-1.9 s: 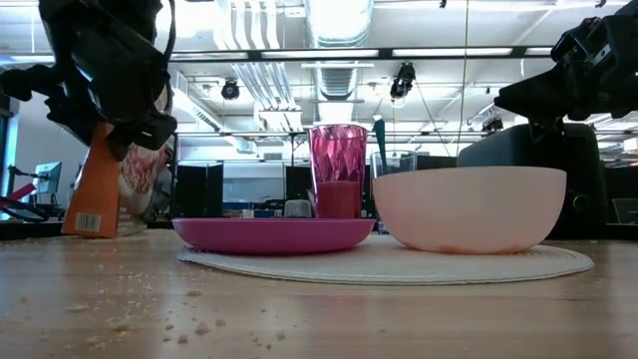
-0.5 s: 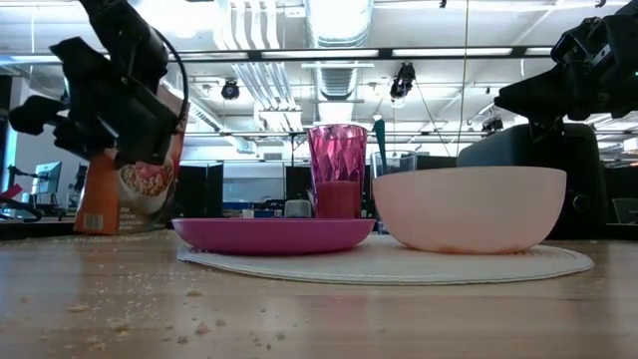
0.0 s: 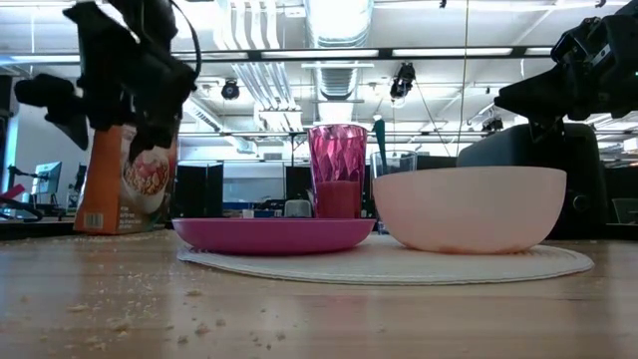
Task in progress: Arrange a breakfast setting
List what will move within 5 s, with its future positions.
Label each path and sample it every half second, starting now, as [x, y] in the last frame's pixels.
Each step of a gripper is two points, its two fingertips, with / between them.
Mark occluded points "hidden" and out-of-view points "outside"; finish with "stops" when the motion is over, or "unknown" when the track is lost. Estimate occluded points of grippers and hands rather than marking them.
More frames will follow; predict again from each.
robot's left gripper: [88, 149]/[130, 161] [94, 135]/[135, 146] [164, 82]/[192, 71] [177, 63]/[192, 63] [199, 58]/[204, 69] [192, 74]/[199, 81] [186, 84]/[195, 91] [188, 91]/[197, 96] [192, 93]/[201, 98] [190, 97]/[199, 104] [192, 100]/[199, 106]
robot's right gripper: [503, 103]/[500, 108] [503, 103]/[500, 108] [503, 103]/[500, 108] [503, 103]/[500, 108] [502, 97]/[499, 102] [497, 88]/[495, 93] [497, 56]/[495, 63] [508, 75]/[512, 79] [506, 62]/[518, 69] [510, 65]/[524, 69] [515, 83]/[531, 85]

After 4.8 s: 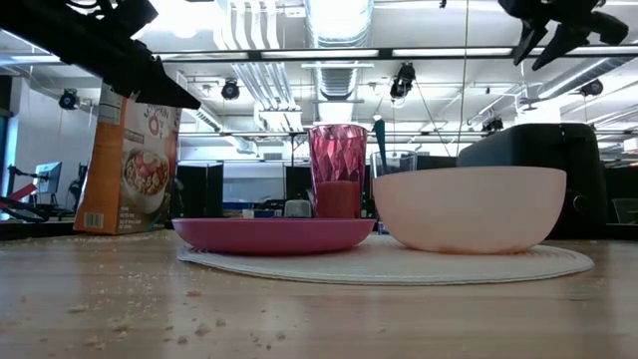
bagel half: hidden hidden hidden hidden hidden hidden hidden hidden [474, 84] [418, 65] [365, 70]
robot's right gripper: [507, 69]/[522, 71] [525, 97]/[541, 97] [517, 114]/[531, 113] [516, 124]/[527, 123] [515, 129]/[524, 128] [517, 136]/[523, 135] [518, 134]/[522, 134] [510, 97]/[513, 97] [491, 70]/[494, 70] [428, 34]/[430, 37] [374, 31]/[375, 35]

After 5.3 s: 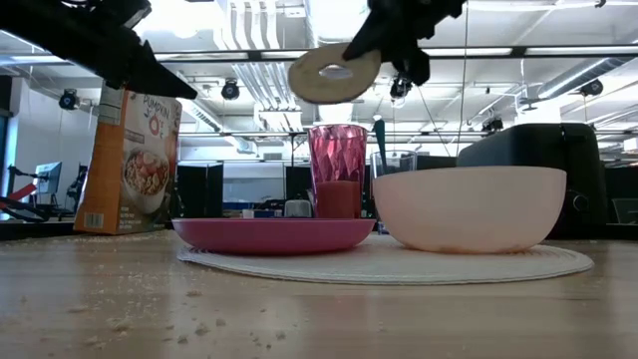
bagel half: [334, 73] [299, 116] [279, 150] [280, 181] hidden hidden hidden hidden hidden hidden hidden
robot's left gripper: [192, 95]/[196, 95] [193, 97]/[194, 98] [192, 101]/[190, 101] [192, 102]/[190, 103] [192, 102]/[190, 102] [193, 100]/[191, 100] [194, 99]/[194, 99] [191, 102]/[194, 107] stops
robot's right gripper: [352, 55]/[354, 59] [322, 88]/[324, 92] [300, 127]/[303, 131] [299, 130]/[304, 138] [310, 110]/[318, 124] [395, 99]/[403, 107] [499, 112]/[520, 127] outside outside outside outside

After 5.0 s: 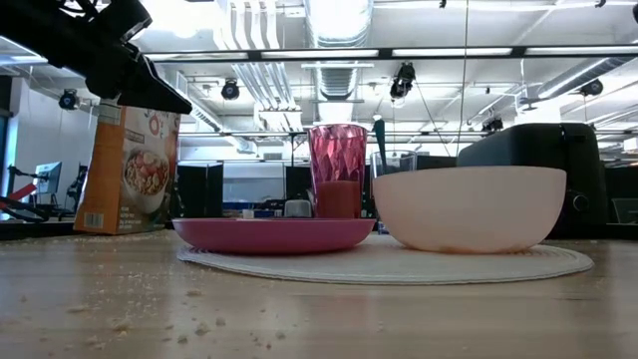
red apple: hidden hidden hidden hidden hidden [596, 24] [485, 73] [453, 111] [426, 143] [419, 153] [400, 152]
robot's left gripper: [190, 106]/[191, 110] [191, 104]/[192, 108] [192, 101]/[194, 104] [192, 101]/[194, 104] [193, 99]/[195, 101] [193, 99]/[196, 100] [194, 97]/[197, 97] stops
robot's right gripper: outside outside outside outside outside outside [484, 49]/[487, 56] [444, 97]/[455, 97] [423, 128]/[432, 125] [417, 146]/[425, 143] [407, 137]/[410, 137]

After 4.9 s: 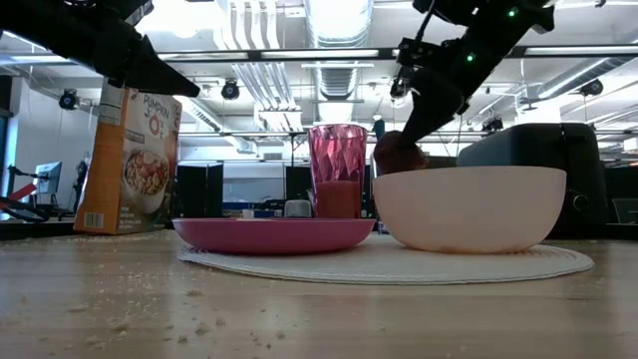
red apple: [400, 157] [400, 133] [408, 158] [406, 183] [398, 190] hidden [390, 217] stops
robot's left gripper: [197, 93]/[199, 92] [197, 94]/[199, 91] [198, 89]/[201, 85] [200, 84]/[204, 79] [200, 84]/[204, 79] [200, 84]/[204, 79] [200, 84]/[204, 78] [200, 84]/[204, 78] [201, 83]/[204, 77] [202, 81]/[205, 74] [203, 77]/[207, 70]
robot's right gripper: [402, 138]/[406, 137] [409, 111]/[410, 114] [418, 136]/[418, 138] [413, 164]/[414, 165] [404, 172]/[404, 173] [405, 184]/[406, 186] [392, 166]/[394, 172] [391, 147]/[393, 153] [408, 101]/[409, 111] [433, 85]/[432, 95] [459, 95]/[458, 104]

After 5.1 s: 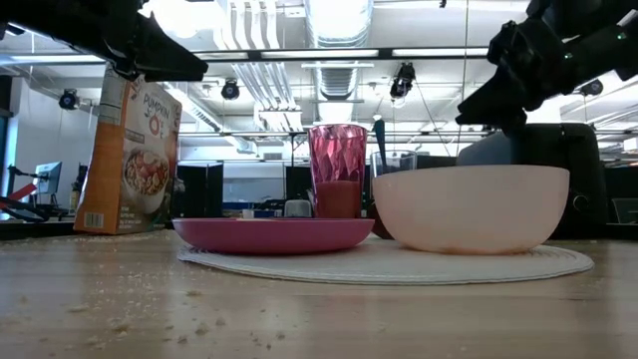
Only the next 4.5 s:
dark blue spoon: [384, 172] [384, 172] [384, 172] [384, 172] [384, 172] [384, 172] [384, 172] [385, 160] [386, 145] [387, 130]
robot's right gripper: [461, 100]/[459, 109] [453, 88]/[452, 98] [433, 82]/[433, 93] [393, 88]/[397, 96] [380, 98]/[390, 106] [382, 110]/[394, 116] [385, 125]/[397, 128] [382, 129]/[388, 129] [386, 124]/[386, 124] [392, 84]/[392, 84]

